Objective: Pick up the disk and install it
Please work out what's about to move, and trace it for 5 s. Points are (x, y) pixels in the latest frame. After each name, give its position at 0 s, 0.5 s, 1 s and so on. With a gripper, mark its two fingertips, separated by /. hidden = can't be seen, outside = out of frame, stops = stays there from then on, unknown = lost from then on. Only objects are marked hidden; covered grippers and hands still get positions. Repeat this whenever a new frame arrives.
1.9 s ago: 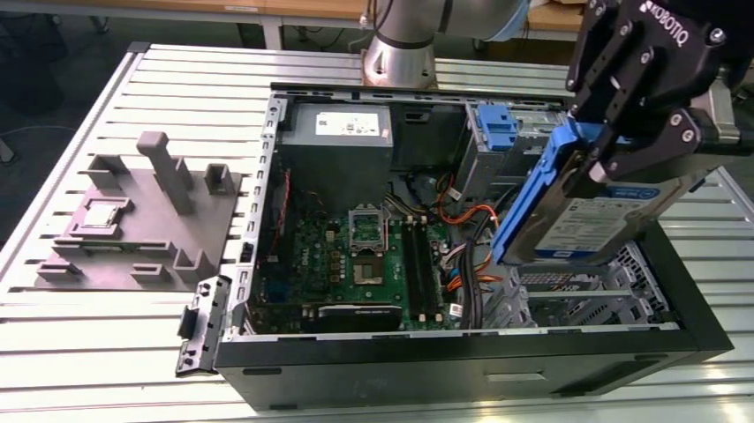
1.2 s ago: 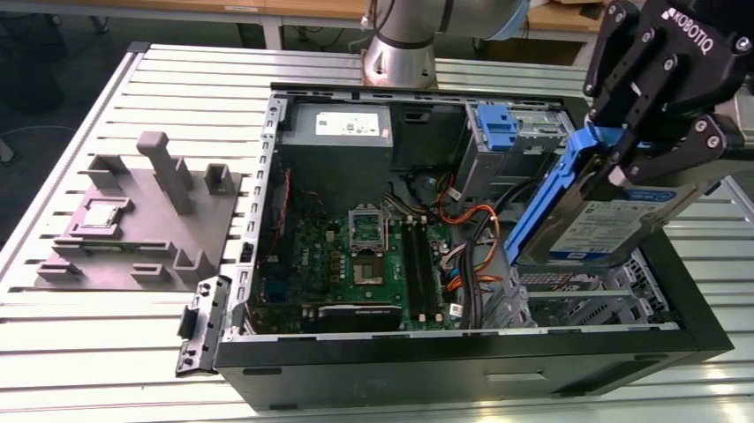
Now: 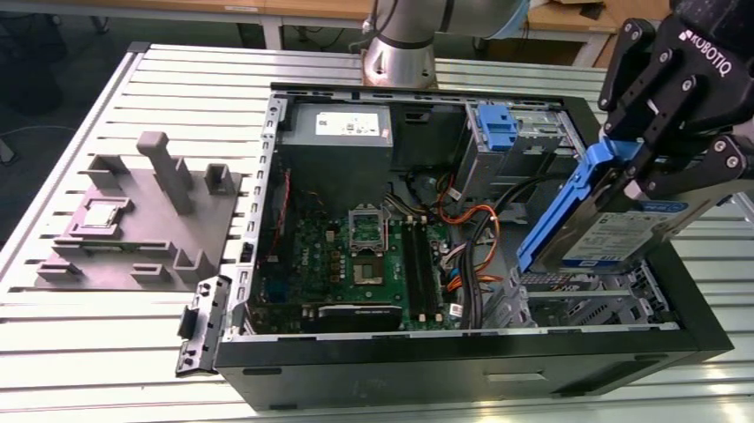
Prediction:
hard disk in blue caddy: (629, 210) (632, 213) (633, 216) (631, 219) (629, 222) (628, 224) (627, 226) (625, 229) stops
gripper: (596, 175)/(609, 203) (600, 179)/(612, 207) (602, 182)/(615, 210) (601, 186)/(614, 214) (600, 189)/(612, 217) (598, 192)/(610, 220) (596, 194)/(608, 222) (593, 197)/(605, 225) stops

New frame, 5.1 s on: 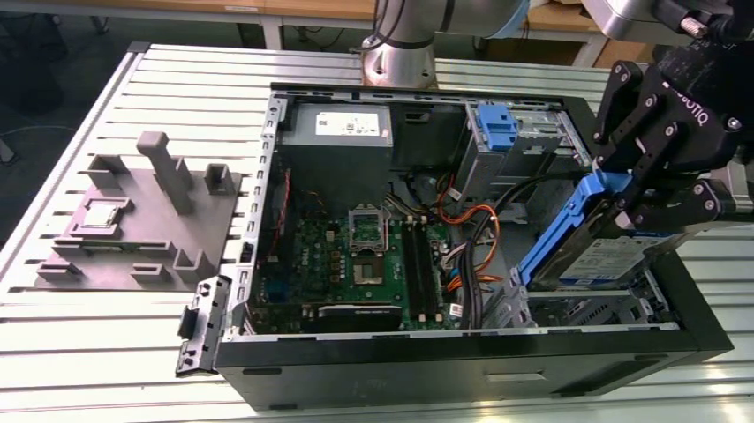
hard disk in blue caddy: (622, 233) (607, 247) (593, 261) (578, 276) (563, 290) (557, 296) stops
gripper: (590, 201)/(602, 229) (590, 200)/(603, 230) (588, 194)/(606, 236) (587, 195)/(604, 236) (586, 210)/(595, 232) (585, 226)/(586, 228) (580, 233)/(580, 233) (575, 239)/(575, 240) (571, 244)/(571, 245) stops

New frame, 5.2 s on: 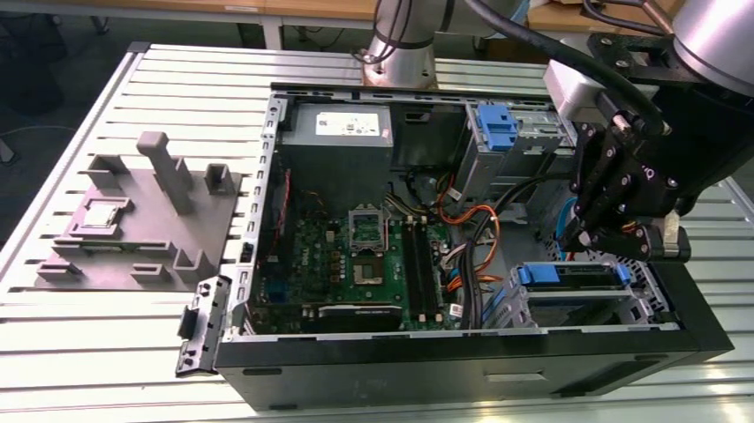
gripper: (571, 245)/(571, 245) (571, 245)/(571, 245) (579, 245)/(579, 245) (587, 245)/(587, 245) (588, 245)/(588, 245) (594, 245)/(594, 246) (605, 244)/(605, 245) (615, 243)/(615, 243) (619, 242)/(619, 243) stops

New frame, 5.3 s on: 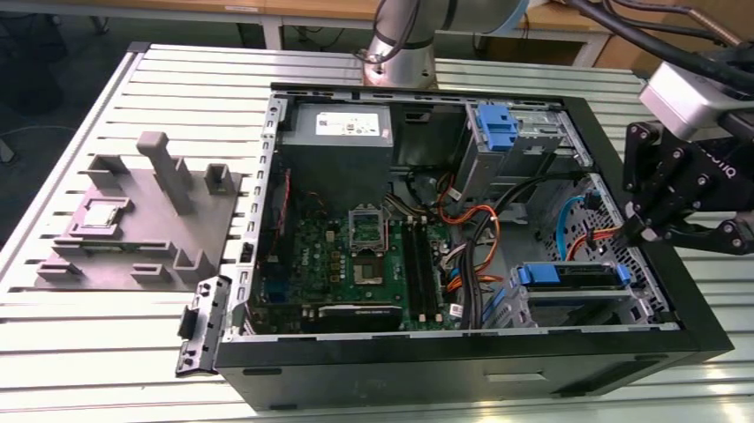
gripper: (627, 240)/(627, 240) (632, 237)/(633, 237) (636, 234)/(637, 234) (637, 233)/(637, 233) (637, 234)/(637, 234) (642, 235)/(642, 235) (643, 235)/(643, 235) (642, 235)/(643, 236) (641, 229)/(649, 236) (641, 223)/(654, 234) (643, 221)/(656, 232)

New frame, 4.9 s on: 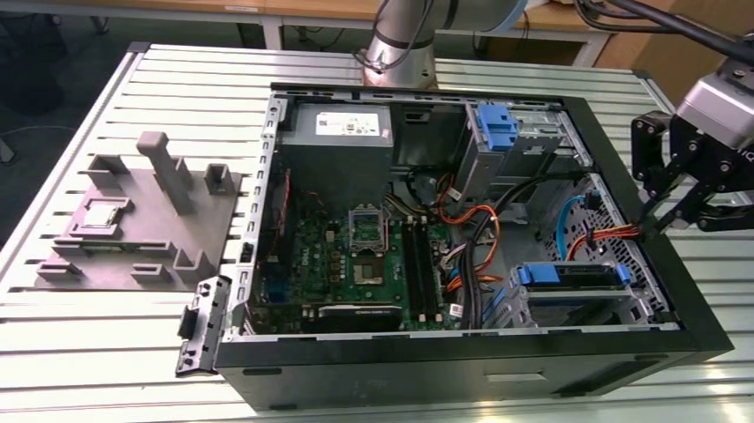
gripper: (643, 221)/(656, 232) (641, 220)/(658, 233) (638, 219)/(659, 234) (636, 221)/(658, 235) (628, 218)/(665, 238) (626, 220)/(663, 238) (628, 225)/(657, 238) (629, 226)/(656, 238) (634, 227)/(653, 235) stops

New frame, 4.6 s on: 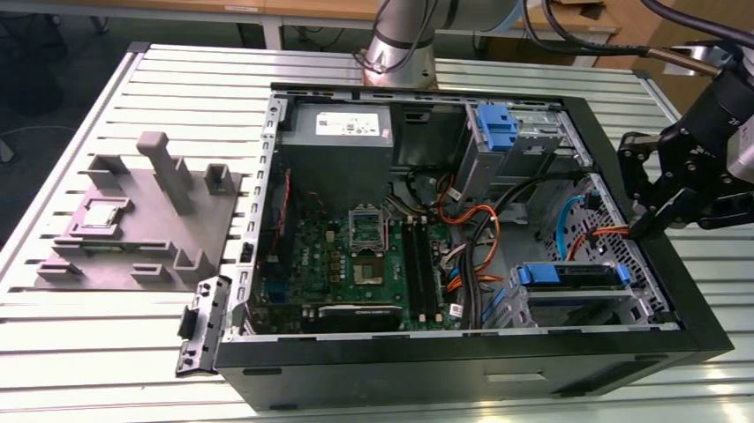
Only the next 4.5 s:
gripper: (638, 228)/(649, 233) (638, 229)/(649, 234) (636, 229)/(654, 236) (636, 229)/(654, 237) (644, 228)/(653, 231) (647, 226)/(655, 229) (646, 226)/(653, 229) (629, 227)/(636, 230) stops

